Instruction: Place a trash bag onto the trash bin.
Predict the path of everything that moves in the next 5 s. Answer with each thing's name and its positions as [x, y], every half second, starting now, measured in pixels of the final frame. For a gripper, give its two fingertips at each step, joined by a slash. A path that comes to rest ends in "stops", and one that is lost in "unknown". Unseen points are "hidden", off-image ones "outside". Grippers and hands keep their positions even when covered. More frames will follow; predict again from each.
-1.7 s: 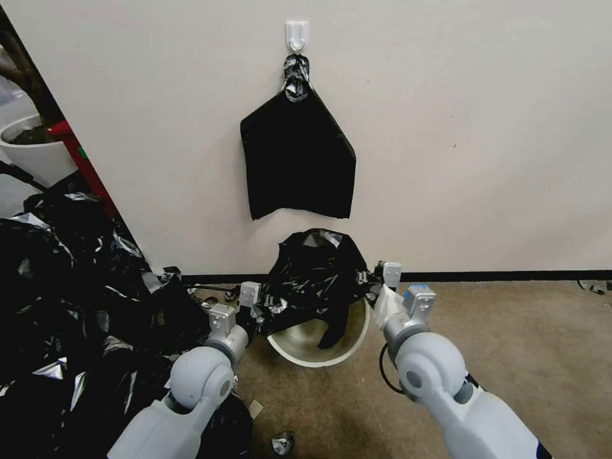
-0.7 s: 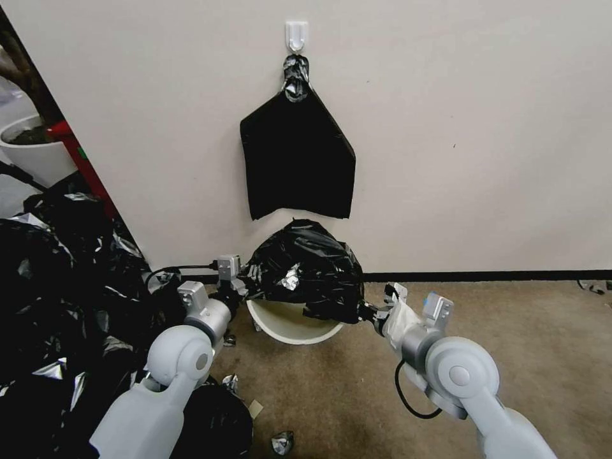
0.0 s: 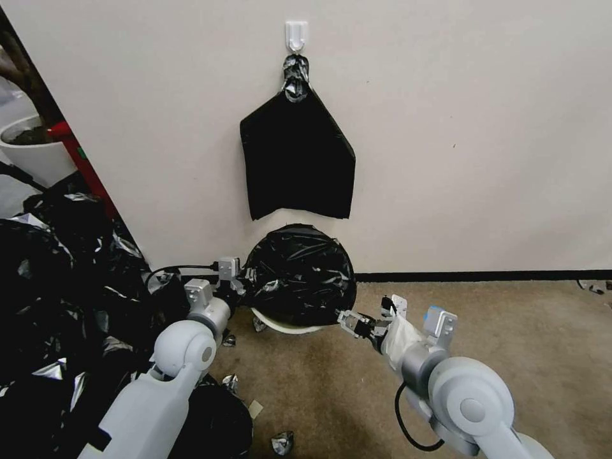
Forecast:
black trash bag: [300, 275] [304, 276] [307, 276] [307, 275] [303, 272] [299, 268] [297, 264] [296, 264] [299, 271] [302, 278] [305, 283]
round white trash bin: [301, 282] [304, 282] [307, 283] [307, 281] [304, 274] [300, 268] [297, 262] [296, 261] [299, 267] [301, 273] [305, 278]
robot's left gripper: [258, 258]/[259, 258] [259, 259]/[260, 259] [265, 260]/[266, 260] [269, 260]/[270, 260] [262, 253]/[263, 253] [254, 247]/[255, 246] [251, 238]/[252, 238] [253, 239]/[254, 239] [255, 253]/[256, 252] [253, 255]/[254, 255] [254, 265]/[255, 265]
robot's right gripper: [359, 316]/[332, 307] [365, 286]/[324, 291] [352, 266]/[318, 287] [345, 278]/[332, 286] [329, 293]/[329, 293] [306, 302]/[306, 302] [315, 307]/[315, 307] [340, 289]/[340, 289] [365, 268]/[365, 268] [381, 255]/[381, 255] [369, 249]/[344, 263]

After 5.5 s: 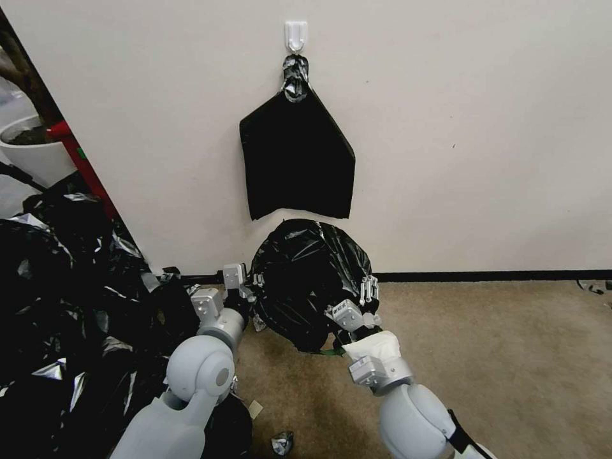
black trash bag: [312, 284] [315, 284] [317, 288] [318, 286] [314, 280] [309, 274] [307, 274] [305, 274] [299, 265] [294, 254] [295, 249]
round white trash bin: [311, 279] [315, 279] [316, 283] [315, 282] [311, 275] [307, 270] [306, 271] [304, 272] [298, 264] [292, 253] [292, 249]
robot's left gripper: [262, 265]/[263, 265] [265, 265]/[266, 265] [267, 268]/[268, 268] [269, 267]/[271, 267] [265, 253]/[266, 253] [261, 256]/[262, 256] [264, 257]/[265, 257] [260, 258]/[261, 257] [255, 256]/[256, 256] [248, 245]/[249, 244] [249, 244]/[250, 244]
robot's right gripper: [353, 262]/[322, 287] [360, 256]/[348, 265] [361, 251]/[361, 251] [385, 248]/[385, 248] [366, 275]/[366, 275] [364, 263]/[364, 263] [351, 269]/[344, 274] [385, 264]/[361, 280] [407, 279]/[367, 286] [363, 305]/[332, 292] [325, 301]/[297, 292]

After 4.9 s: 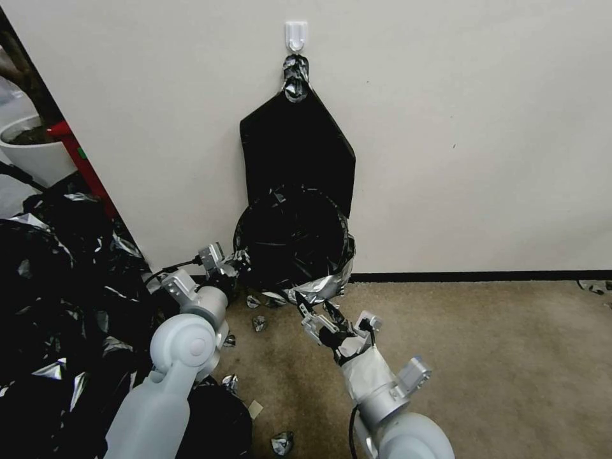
black trash bag: [294, 248] [296, 251] [294, 255] [294, 260] [301, 252] [299, 262] [304, 278] [323, 292] [332, 292] [342, 297] [350, 305]
round white trash bin: [292, 248] [293, 251] [293, 252] [293, 252] [294, 251] [296, 256] [304, 273] [323, 286] [332, 288] [342, 294] [350, 300]
robot's left gripper: [249, 243]/[250, 243] [252, 247]/[253, 246] [251, 248]/[252, 248] [252, 247]/[252, 247] [254, 246]/[254, 246] [251, 246]/[252, 246] [264, 266]/[265, 266] [278, 274]/[279, 274] [287, 269]/[288, 268] [294, 271]/[295, 271] [304, 275]/[305, 275]
robot's right gripper: [325, 303]/[297, 294] [323, 298]/[304, 292] [312, 304]/[309, 303] [295, 327]/[295, 327] [334, 298]/[333, 298] [357, 315]/[344, 317] [368, 243]/[348, 242] [335, 265]/[335, 265] [328, 287]/[327, 287] [326, 291]/[326, 291] [345, 278]/[345, 278]

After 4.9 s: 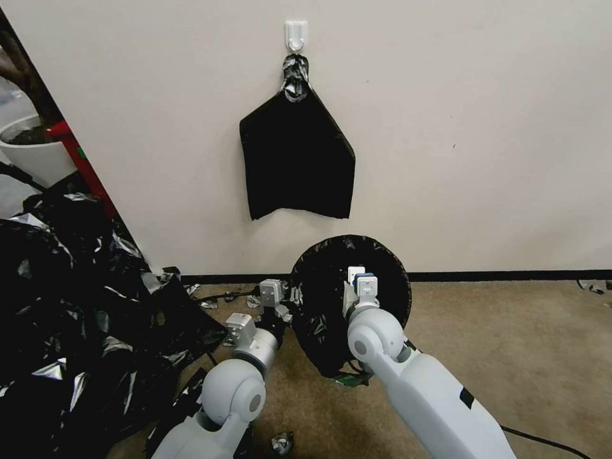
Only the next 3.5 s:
black trash bag: [350, 305] [352, 307] [352, 312] [329, 315] [313, 330] [311, 352] stops
round white trash bin: [350, 299] [352, 301] [352, 307] [329, 311] [313, 327] [311, 349] stops
robot's left gripper: [302, 274]/[303, 274] [305, 276]/[306, 277] [305, 276]/[306, 276] [297, 277]/[298, 277] [270, 317]/[272, 317] [265, 326]/[276, 322] [213, 258]/[249, 252] [180, 226]/[224, 225]
robot's right gripper: [342, 281]/[342, 281] [354, 276]/[354, 276] [352, 293]/[352, 293] [325, 295]/[318, 296] [376, 212]/[338, 226] [396, 231]/[345, 242] [432, 234]/[381, 234] [452, 239]/[401, 240]

